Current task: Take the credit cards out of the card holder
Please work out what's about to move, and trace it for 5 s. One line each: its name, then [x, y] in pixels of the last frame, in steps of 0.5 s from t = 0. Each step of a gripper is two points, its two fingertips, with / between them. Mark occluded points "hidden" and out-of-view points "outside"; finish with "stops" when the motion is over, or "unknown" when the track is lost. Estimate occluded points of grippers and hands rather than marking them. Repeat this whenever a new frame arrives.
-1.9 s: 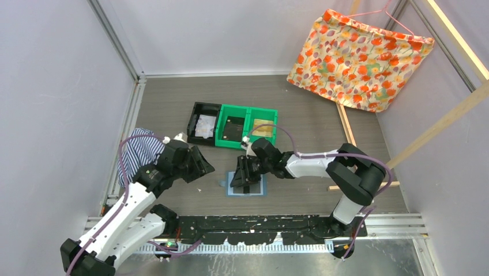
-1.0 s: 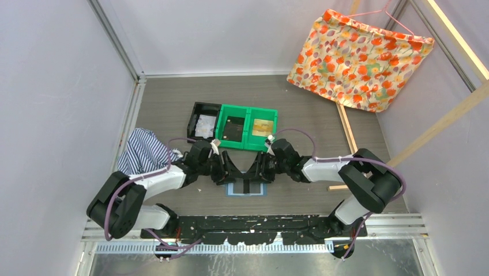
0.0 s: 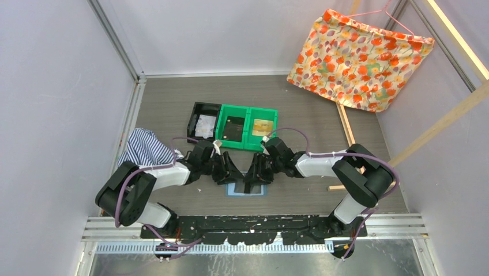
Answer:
robot's left gripper: [236, 180]/[242, 176] [238, 179]/[244, 175] [236, 179]/[243, 175] [230, 181]/[237, 177] [222, 186]/[230, 182] [223, 184]/[231, 180] [228, 182]/[237, 177] stops
robot's right gripper: [244, 181]/[250, 183] [246, 182]/[248, 183] [244, 180]/[245, 182] [245, 178]/[245, 178] [248, 177]/[248, 177] [251, 177]/[253, 178] [244, 178]/[248, 180] [243, 179]/[248, 181] [244, 179]/[247, 181] [247, 180]/[247, 180] [257, 179]/[257, 179]

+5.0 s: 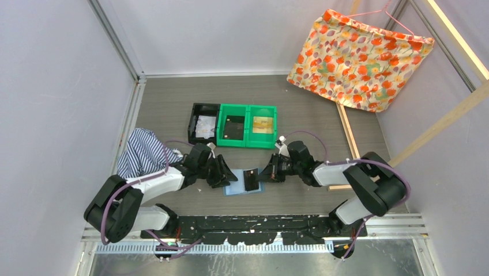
black credit card: [251, 179] [253, 171] [245, 164] [242, 165] [240, 165] [233, 135] [232, 125] [237, 124] [236, 125] stops
robot's left gripper: [230, 183]/[236, 179] [228, 172]/[237, 167] [235, 173]/[242, 167] [239, 167]/[242, 164] [240, 165]/[240, 165] [230, 142]/[231, 142] [230, 120]/[230, 119] [236, 117]/[236, 117] [236, 123]/[237, 119] [235, 122]/[237, 117] [236, 129]/[240, 126]
robot's right gripper: [257, 179]/[257, 179] [259, 170]/[259, 170] [249, 162]/[249, 162] [247, 164]/[247, 164] [246, 166]/[249, 170] [271, 151]/[285, 153] [283, 156]/[298, 158] [286, 159]/[301, 161] [287, 160]/[302, 163] [286, 160]/[301, 163] [269, 165]/[282, 168]

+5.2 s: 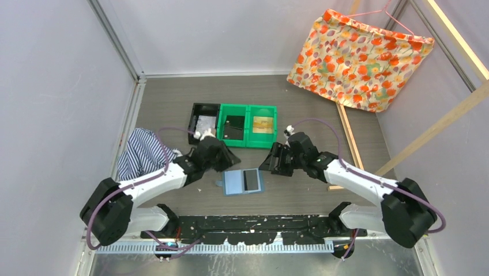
dark grey card with black stripe: [251, 180] [251, 180] [251, 180] [250, 180] [249, 180] [248, 180] [246, 179] [239, 180] [238, 181] [238, 181] [233, 182]
robot's left gripper: [236, 161]/[239, 159] [247, 175]/[251, 173] [246, 178]/[251, 176] [242, 180]/[247, 178] [241, 181]/[246, 180] [242, 181]/[245, 180] [243, 179]/[243, 179] [233, 180]/[234, 180] [231, 183]/[231, 183] [234, 180]/[234, 180] [228, 184]/[229, 184]
robot's right gripper: [261, 168]/[271, 171] [257, 174]/[260, 175] [257, 177]/[260, 178] [257, 178]/[258, 179] [257, 179]/[258, 179] [256, 179]/[257, 179] [255, 179]/[256, 179] [255, 179]/[256, 179] [248, 179]/[251, 180] [243, 180]/[251, 182] [244, 177]/[250, 181]

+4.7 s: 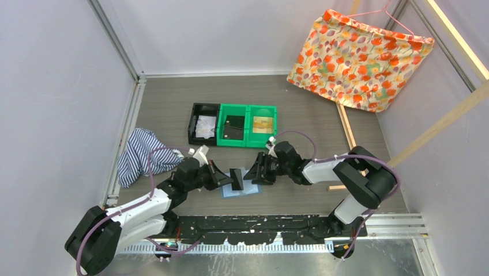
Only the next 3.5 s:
dark grey card with black stripe: [237, 179] [230, 185] [221, 165] [225, 134] [233, 115] [236, 125] stops
robot's left gripper: [232, 179]/[232, 179] [225, 185]/[225, 185] [217, 177]/[217, 177] [221, 127]/[221, 127] [233, 111]/[233, 110] [231, 119]/[231, 119] [230, 125]/[231, 121] [227, 128]/[231, 119]
robot's right gripper: [244, 178]/[251, 182] [245, 177]/[251, 181] [252, 173]/[260, 177] [282, 152]/[293, 158] [288, 156]/[300, 162] [288, 160]/[300, 166] [286, 163]/[299, 169] [286, 161]/[305, 169]

